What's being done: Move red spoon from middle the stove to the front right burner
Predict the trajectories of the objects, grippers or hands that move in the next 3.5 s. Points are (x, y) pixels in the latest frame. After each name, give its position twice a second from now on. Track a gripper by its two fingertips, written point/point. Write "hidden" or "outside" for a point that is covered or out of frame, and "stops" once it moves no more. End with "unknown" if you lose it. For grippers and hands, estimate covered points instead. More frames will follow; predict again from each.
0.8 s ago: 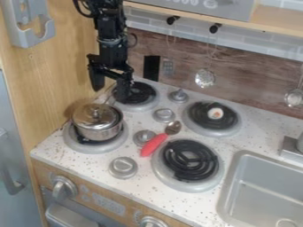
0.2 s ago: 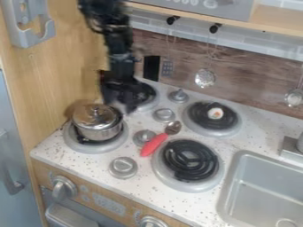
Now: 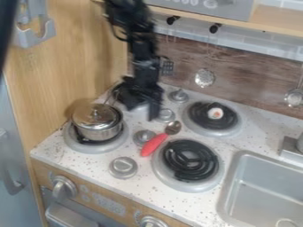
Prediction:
red-handled spoon: (160, 139) (160, 139) (160, 139) (157, 141) (155, 144) (169, 149) (190, 156) (192, 155)
black robot gripper: (129, 110)/(152, 120) (153, 129)/(173, 138) (160, 129)/(180, 138) (161, 131)/(177, 138) (160, 128)/(174, 133) (176, 130)/(190, 135) (202, 145)/(214, 148) (195, 144)/(214, 153)

